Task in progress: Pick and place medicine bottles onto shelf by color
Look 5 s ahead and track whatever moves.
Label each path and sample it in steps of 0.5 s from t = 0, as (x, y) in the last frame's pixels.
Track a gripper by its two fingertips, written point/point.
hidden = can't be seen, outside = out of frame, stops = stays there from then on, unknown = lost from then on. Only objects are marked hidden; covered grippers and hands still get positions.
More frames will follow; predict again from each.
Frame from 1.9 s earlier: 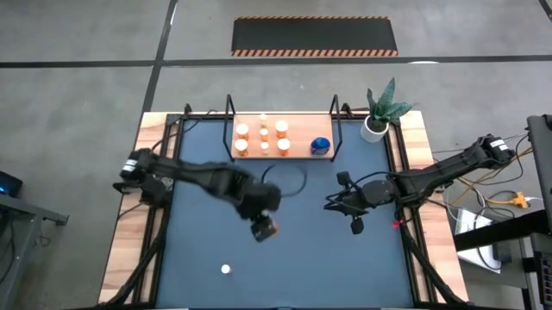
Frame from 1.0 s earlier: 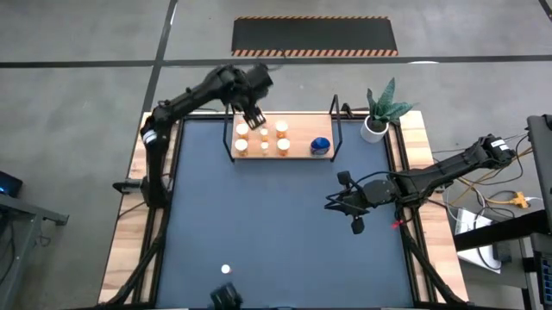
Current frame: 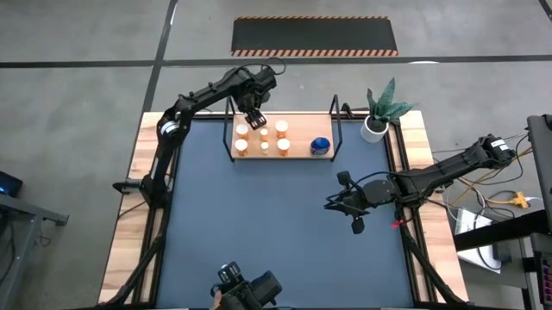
robot's left gripper: (246, 110)/(251, 118) (243, 115)/(248, 123) (245, 113)/(251, 123) (243, 109)/(249, 120) (251, 112)/(252, 115) (252, 117)/(253, 117) (248, 115)/(248, 116) (247, 116)/(247, 116) (248, 113)/(249, 114) (271, 165)/(271, 165) (249, 245)/(249, 246)
robot's right gripper: (324, 208)/(324, 208) (324, 208)/(324, 208) (324, 208)/(324, 208) (324, 208)/(324, 208) (324, 208)/(324, 208) (324, 208)/(324, 208) (324, 208)/(324, 208) (324, 208)/(324, 208) (324, 208)/(324, 208) (320, 210)/(320, 210) (309, 215)/(309, 215)

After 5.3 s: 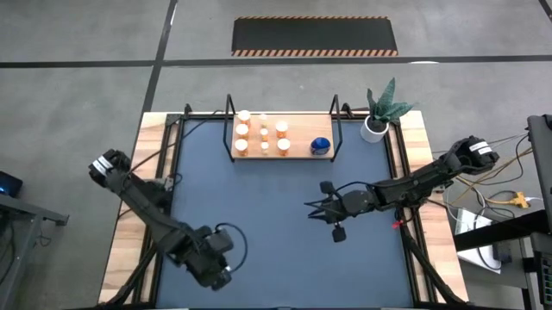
small pill bottle with white cap: (226, 270) (226, 270) (226, 270) (226, 270) (227, 270) (245, 253) (271, 232) (282, 224) (285, 225) stops
robot's left gripper: (226, 261)/(228, 266) (215, 261)/(218, 275) (220, 265)/(222, 279) (227, 261)/(229, 275) (229, 266)/(230, 271) (246, 250)/(248, 257) (275, 228)/(276, 234) (287, 221)/(287, 228) (291, 221)/(292, 228) stops
robot's right gripper: (308, 217)/(308, 217) (308, 220)/(308, 220) (308, 220)/(308, 220) (308, 220)/(308, 220) (308, 220)/(308, 220) (309, 220)/(309, 220) (307, 227)/(305, 218) (294, 233)/(291, 220) (286, 231)/(284, 218) (285, 227)/(284, 223) (289, 228)/(288, 222)

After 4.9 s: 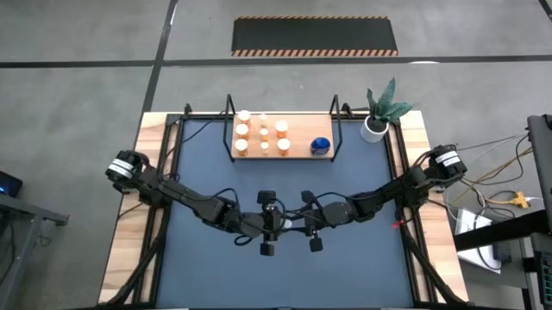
small pill bottle with white cap: (287, 224) (294, 217) (297, 214) (297, 215) (296, 216) (294, 217) (294, 216) (294, 215) (294, 214) hidden hidden
robot's left gripper: (292, 220)/(292, 228) (286, 217)/(286, 227) (291, 212)/(292, 222) (296, 214)/(297, 220) (295, 216)/(295, 220) (293, 215)/(293, 219) (293, 213)/(293, 217) (293, 213)/(293, 217) (292, 212)/(293, 221) (281, 203)/(281, 217) (268, 185)/(269, 202)
robot's right gripper: (286, 228)/(286, 222) (293, 221)/(293, 216) (293, 219)/(293, 214) (293, 219)/(293, 214) (294, 220)/(294, 211) (297, 220)/(297, 205) (292, 220)/(292, 208) (292, 217)/(292, 211) (293, 217)/(293, 211) (302, 205)/(302, 198) (295, 164)/(296, 158)

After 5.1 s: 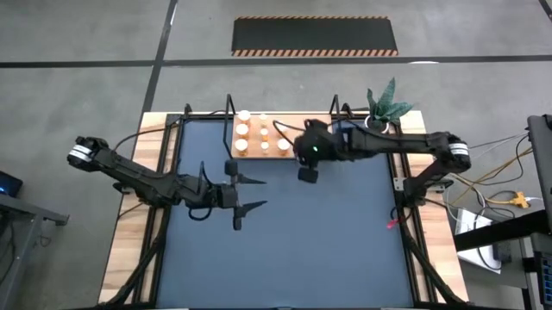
robot's right gripper: (295, 156)/(297, 150) (294, 151)/(296, 146) (294, 149)/(296, 145) (294, 149)/(296, 144) (294, 150)/(297, 143) (295, 146)/(297, 141) (294, 145)/(294, 145) (295, 146)/(295, 146) (297, 147)/(297, 147) (296, 144)/(296, 144) (301, 151)/(301, 151)

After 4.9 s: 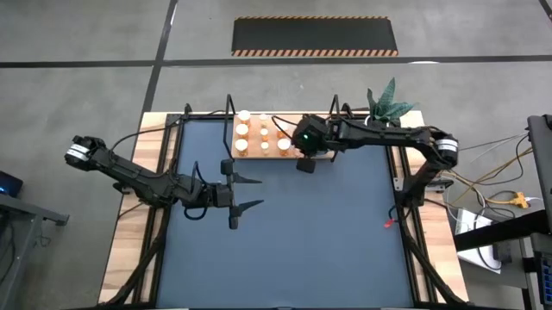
robot's left gripper: (262, 183)/(263, 200) (263, 167)/(269, 180) (264, 150)/(268, 157) (270, 137)/(271, 137) (265, 132)/(265, 132) (265, 130)/(266, 130) (266, 131)/(266, 132) (266, 131)/(266, 132) (265, 132)/(265, 132) (265, 130)/(265, 130) (270, 141)/(270, 141)
robot's right gripper: (298, 145)/(298, 145) (317, 189)/(317, 189) (325, 201)/(325, 201) stops

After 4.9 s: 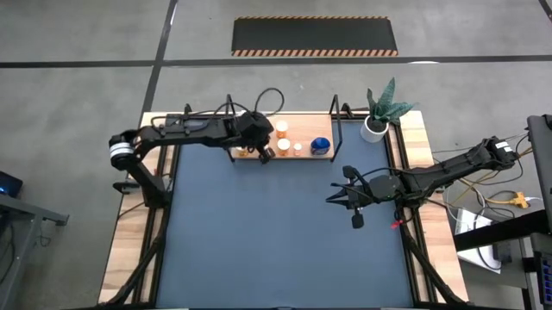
robot's left gripper: (269, 136)/(269, 137) (265, 145)/(265, 145) (264, 146)/(264, 146) (267, 144)/(267, 144) (264, 146)/(264, 146) (263, 144)/(263, 144) (261, 142)/(261, 142) (256, 143)/(256, 143) stops

